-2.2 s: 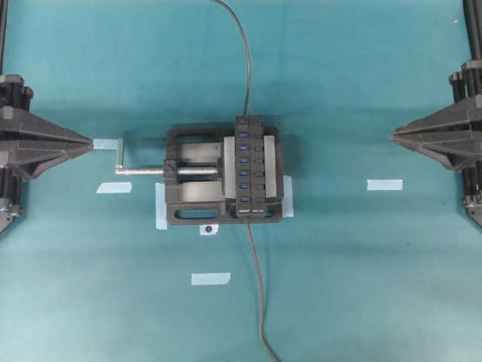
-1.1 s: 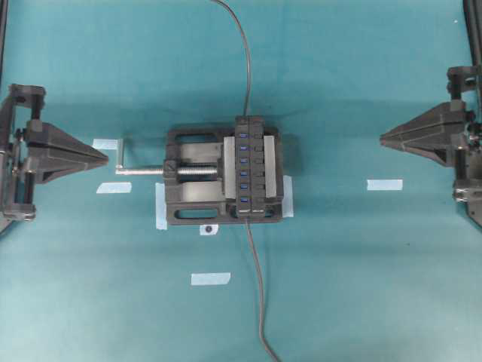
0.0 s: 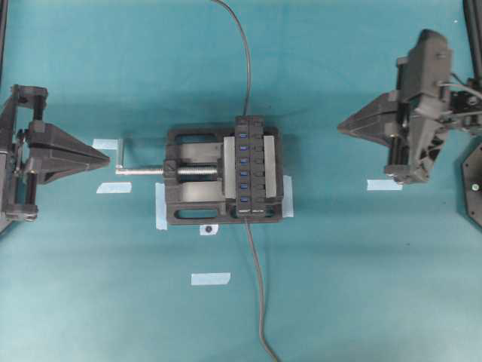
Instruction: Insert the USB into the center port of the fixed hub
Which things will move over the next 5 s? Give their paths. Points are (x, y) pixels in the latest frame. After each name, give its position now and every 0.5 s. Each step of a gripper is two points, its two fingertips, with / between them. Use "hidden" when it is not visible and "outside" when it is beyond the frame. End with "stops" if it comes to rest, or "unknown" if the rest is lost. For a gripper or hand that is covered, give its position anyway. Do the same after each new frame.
robot's right gripper: (342, 127)/(342, 126) (321, 126)/(321, 125) (296, 115)/(296, 115) (275, 117)/(275, 117) (260, 119)/(260, 119) (258, 120)/(258, 120) (251, 129)/(255, 105) (246, 138)/(252, 100) (237, 138)/(242, 101) (238, 128)/(241, 111) (239, 122)/(239, 117)

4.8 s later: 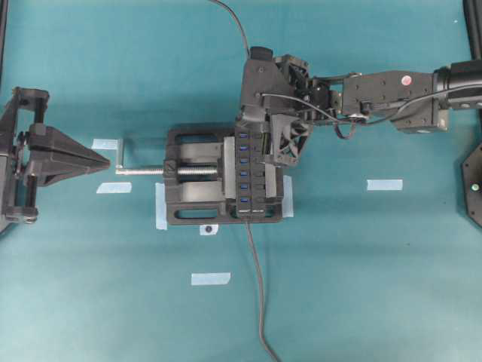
USB plug with gray cable: (244, 120) (244, 120) (246, 115) (245, 122) (242, 136) (242, 140) (241, 149) (240, 153) (240, 156) stops
robot's right gripper: (239, 122)/(239, 117) (239, 122)/(240, 118) (241, 117)/(241, 112) (240, 124)/(241, 119) (238, 138)/(239, 133) (238, 142)/(238, 137) (237, 149)/(238, 144) (238, 155)/(239, 150) (238, 157)/(239, 152) (238, 159)/(239, 155) (243, 158)/(243, 154)

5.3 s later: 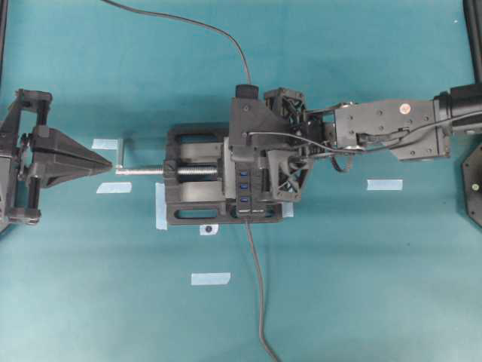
robot's right gripper: (245, 157)/(245, 153) (246, 155)/(246, 151) (243, 156)/(244, 152) (244, 157)/(244, 153) (246, 158)/(246, 154) (247, 160)/(248, 156) (246, 159)/(247, 155) (244, 173)/(246, 140) (244, 176)/(247, 136) (244, 176)/(248, 136) (246, 172)/(249, 131)

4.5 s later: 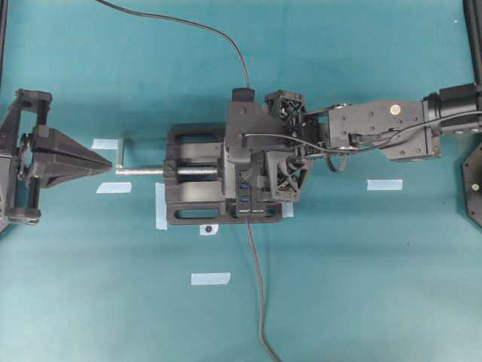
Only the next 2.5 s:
robot's right gripper: (244, 176)/(248, 136) (246, 172)/(249, 131) (263, 170)/(267, 127) (283, 172)/(286, 128) (294, 174)/(296, 130) (302, 174)/(304, 129)

